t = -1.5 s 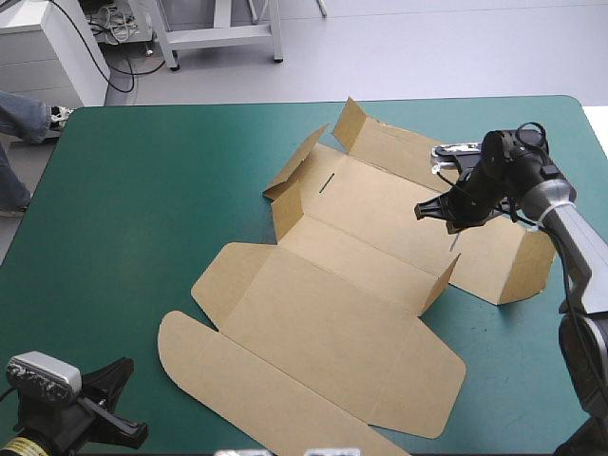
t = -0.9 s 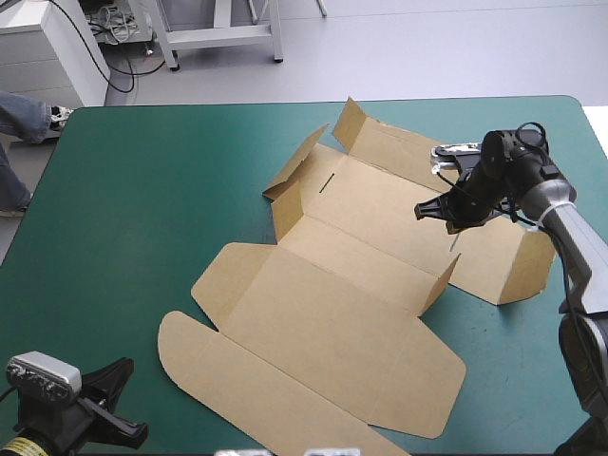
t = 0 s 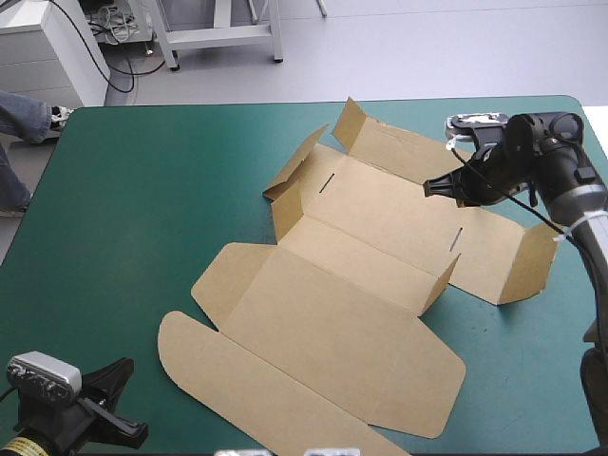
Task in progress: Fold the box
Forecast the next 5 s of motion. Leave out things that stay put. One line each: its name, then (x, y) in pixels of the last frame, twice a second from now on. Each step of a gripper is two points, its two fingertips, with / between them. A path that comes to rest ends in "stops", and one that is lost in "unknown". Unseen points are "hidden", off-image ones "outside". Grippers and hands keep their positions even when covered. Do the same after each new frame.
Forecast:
right gripper: (457, 204)/(463, 206) (453, 202)/(460, 207) (448, 200)/(458, 207) (444, 217)/(459, 226) (440, 248)/(462, 258) (436, 279)/(465, 290) (432, 280)/(456, 291) (440, 282)/(449, 286) (447, 277)/(452, 278) (419, 239)/(424, 238) (391, 210)/(395, 207)

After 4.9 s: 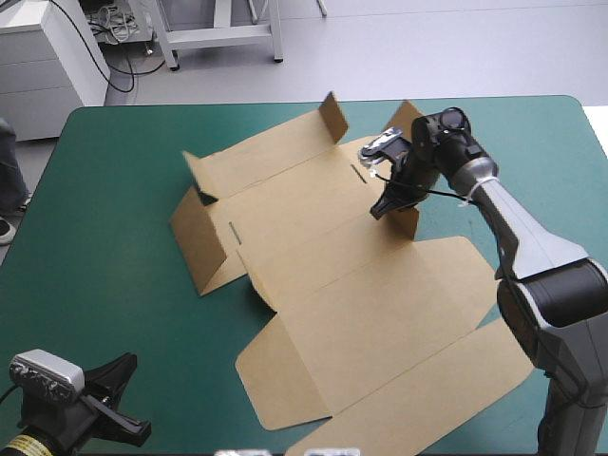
brown cardboard box: (353, 276) (335, 288) (317, 300) (299, 312) stops
left gripper: (128, 353)/(136, 357) (130, 354)/(137, 358) (131, 355)/(138, 358) (132, 355)/(140, 358) (132, 355)/(140, 358) (133, 355)/(141, 358) (120, 350)/(156, 365) (123, 348)/(164, 366) (111, 298)/(156, 315) (108, 280)/(137, 301) (106, 262)/(118, 286)
right gripper: (396, 209)/(401, 206) (367, 214)/(371, 210) (339, 219)/(341, 214) (310, 224)/(311, 218) (337, 145)/(353, 123) (463, 319)/(468, 313) (468, 359)/(474, 353) (464, 362)/(470, 356) (462, 366)/(467, 360) (459, 368)/(465, 362) (457, 370)/(463, 364)

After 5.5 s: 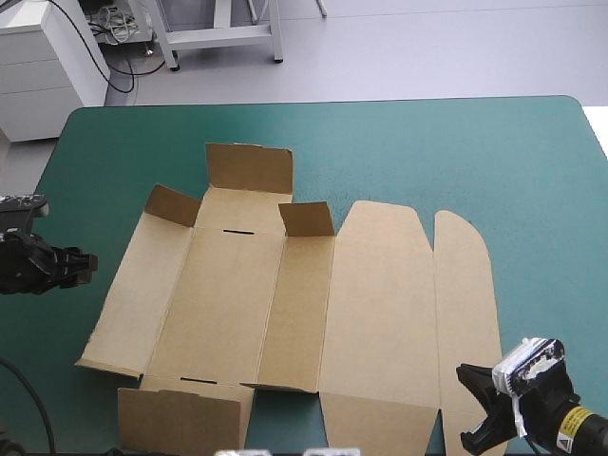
brown cardboard box: (299, 312) (299, 312) (299, 312) (300, 312) (301, 311) (300, 307) (302, 288) (303, 293) (320, 305) (318, 305) (307, 309)
left gripper: (80, 252)/(89, 278) (90, 239)/(100, 265) (105, 264)/(115, 288) (122, 292)/(132, 304) (139, 319)/(147, 319) (142, 306)/(147, 305) (176, 245)/(183, 244) (215, 235)/(222, 235) (253, 236)/(259, 243) (255, 217)/(257, 235) (255, 196)/(254, 237)
right gripper: (456, 370)/(462, 365) (456, 370)/(462, 365) (456, 370)/(462, 365) (456, 370)/(462, 365) (456, 370)/(462, 365) (456, 370)/(462, 365) (456, 370)/(462, 365) (455, 371)/(461, 365) (455, 370)/(461, 364) (462, 363)/(467, 357) (465, 356)/(470, 350)

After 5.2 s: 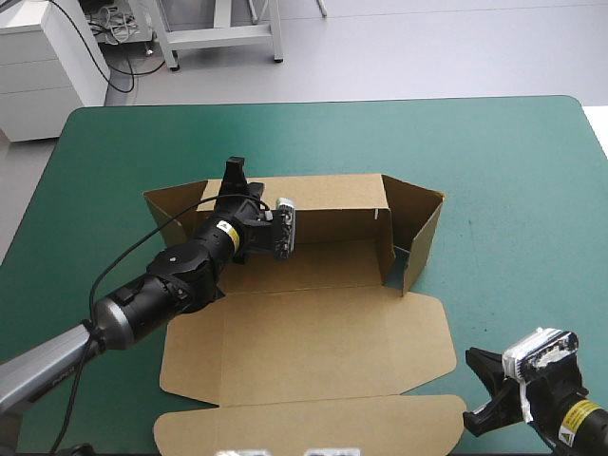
right gripper: (465, 353)/(471, 348) (461, 358)/(482, 344) (457, 362)/(489, 343) (477, 333)/(513, 318) (460, 208)/(499, 200) (433, 133)/(464, 127) (419, 151)/(445, 149) (409, 172)/(432, 174) (398, 193)/(418, 198) (395, 221)/(412, 231) (392, 248)/(407, 261)

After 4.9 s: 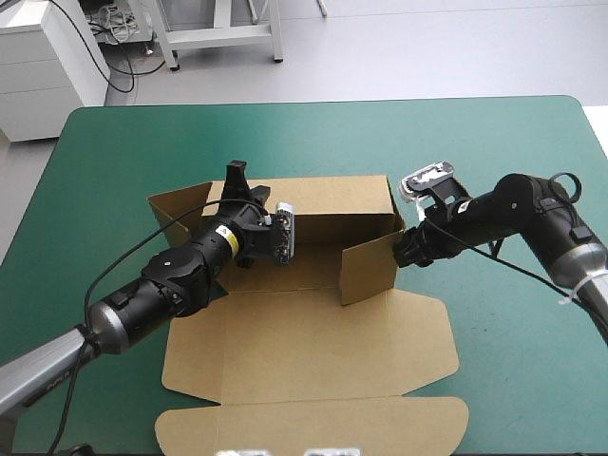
brown cardboard box: (303, 312) (302, 311) (302, 310) (300, 307) (299, 304) (298, 301) (313, 303) (333, 301) (341, 287) (341, 279) (340, 279)
left gripper: (263, 190)/(255, 242) (264, 190)/(255, 242) (264, 190)/(256, 242) (269, 200)/(261, 252) (277, 218)/(269, 269) (285, 236)/(278, 286) (254, 198)/(264, 246) (165, 190)/(193, 214) (109, 271)/(136, 280) (104, 358)/(117, 363) (109, 382)/(116, 384)
right gripper: (394, 249)/(409, 262) (372, 245)/(390, 252) (362, 242)/(382, 242) (363, 239)/(383, 238) (369, 237)/(383, 236) (374, 235)/(384, 235) (388, 226)/(397, 226) (402, 211)/(412, 211) (402, 195)/(411, 194) (398, 189)/(407, 188) (393, 184)/(411, 183)

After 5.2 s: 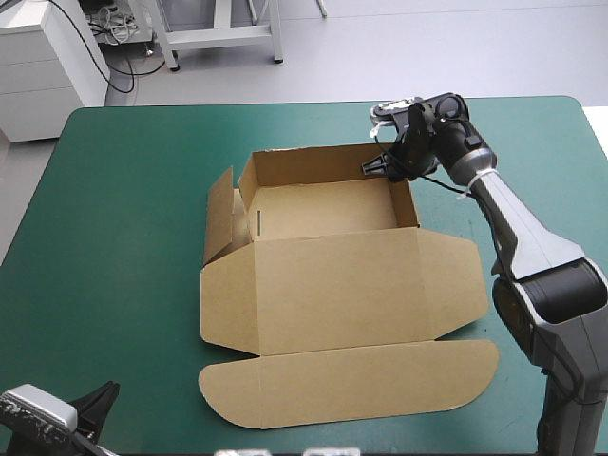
brown cardboard box: (340, 279) (340, 279) (340, 279) (342, 277) (352, 268) (362, 258) (365, 240) stops
left gripper: (111, 382)/(119, 385) (113, 383)/(120, 385) (115, 383)/(122, 386) (116, 384)/(124, 387) (118, 384)/(126, 388) (120, 385)/(128, 389) (111, 360)/(147, 376) (104, 323)/(151, 339) (114, 260)/(154, 266) (149, 224)/(177, 234) (173, 215)/(194, 230)
right gripper: (390, 180)/(413, 179) (391, 191)/(413, 187) (393, 202)/(413, 196) (397, 207)/(414, 199) (411, 189)/(424, 184) (426, 171)/(434, 169) (450, 156)/(458, 154) (459, 150)/(466, 148) stops

